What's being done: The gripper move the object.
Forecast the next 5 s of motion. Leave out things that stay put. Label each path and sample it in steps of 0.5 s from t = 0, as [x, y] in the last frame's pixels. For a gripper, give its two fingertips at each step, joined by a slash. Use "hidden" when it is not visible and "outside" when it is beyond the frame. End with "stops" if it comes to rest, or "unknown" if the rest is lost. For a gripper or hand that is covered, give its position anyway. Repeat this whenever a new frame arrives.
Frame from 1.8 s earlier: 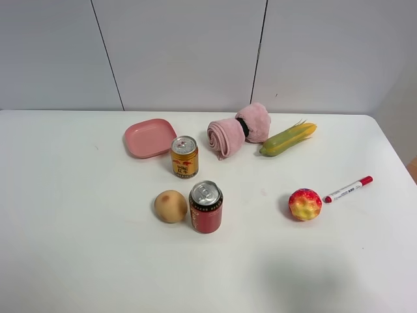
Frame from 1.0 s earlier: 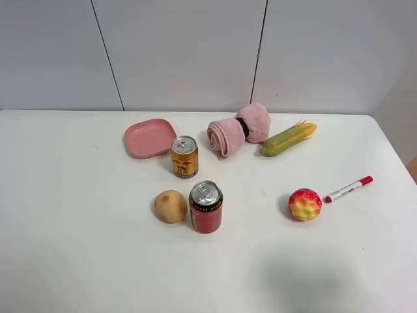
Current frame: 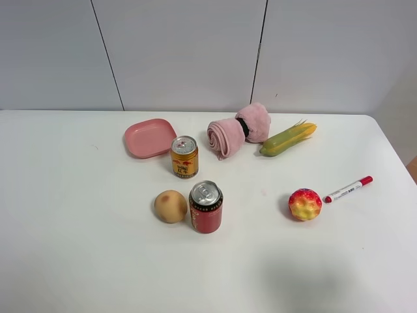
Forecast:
black robot gripper: outside outside outside [99, 97]/[104, 86] [213, 119]/[220, 111] [294, 151]/[280, 151] [311, 189]/[294, 179] [318, 217]/[299, 197] [323, 215]/[295, 196] [326, 213]/[291, 195] [326, 210]/[287, 197]

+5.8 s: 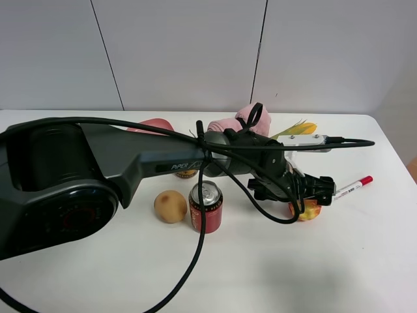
red and yellow dimpled ball: [305, 204] [307, 202] [326, 186] [303, 161] [226, 98] [157, 102] [152, 117] [148, 132] [149, 137] stops
black robot gripper: [326, 204]/[281, 200] [320, 202]/[293, 199] [338, 185]/[311, 181] [314, 168]/[292, 153] [236, 103]/[217, 89] [159, 105]/[154, 94] [155, 122]/[151, 109] [151, 140]/[149, 125] [155, 147]/[148, 128] [137, 125]/[131, 103] [103, 89]/[104, 64]

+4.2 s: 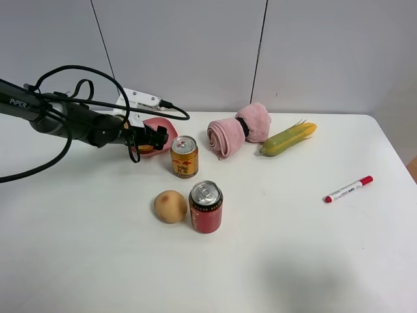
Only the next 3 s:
black robot gripper: [158, 148]/[147, 127] [117, 104]/[116, 80] outside outside outside outside outside

